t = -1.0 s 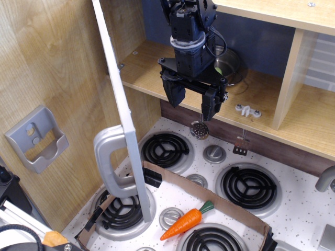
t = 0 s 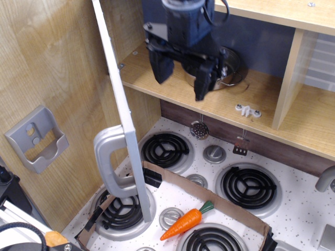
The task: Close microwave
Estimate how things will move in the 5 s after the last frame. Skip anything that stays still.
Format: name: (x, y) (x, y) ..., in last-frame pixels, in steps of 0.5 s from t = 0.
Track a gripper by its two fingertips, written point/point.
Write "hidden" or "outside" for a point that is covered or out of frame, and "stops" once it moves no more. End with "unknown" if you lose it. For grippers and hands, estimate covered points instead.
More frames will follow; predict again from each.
gray microwave door with handle: (120, 107) (120, 107) (120, 107) (120, 107) (137, 100) (157, 91) (174, 81) (185, 72) (195, 62) stops
black two-finger gripper: (160, 83)/(199, 100) (129, 50)/(173, 68) (94, 47)/(140, 67) (66, 68)/(110, 92) (87, 75)/(129, 97) (119, 76)/(159, 95) (146, 71)/(184, 88) (166, 61)/(202, 75) (185, 50)/(221, 62) (189, 52)/(227, 62) (192, 50)/(231, 61)

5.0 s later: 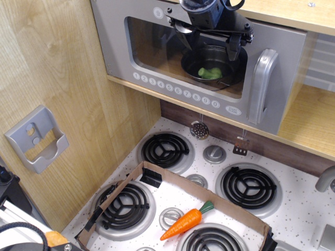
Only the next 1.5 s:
black two-finger gripper: (192, 50)/(231, 61) (187, 70)/(231, 83) (169, 88)/(213, 105) (169, 88)/(213, 106)

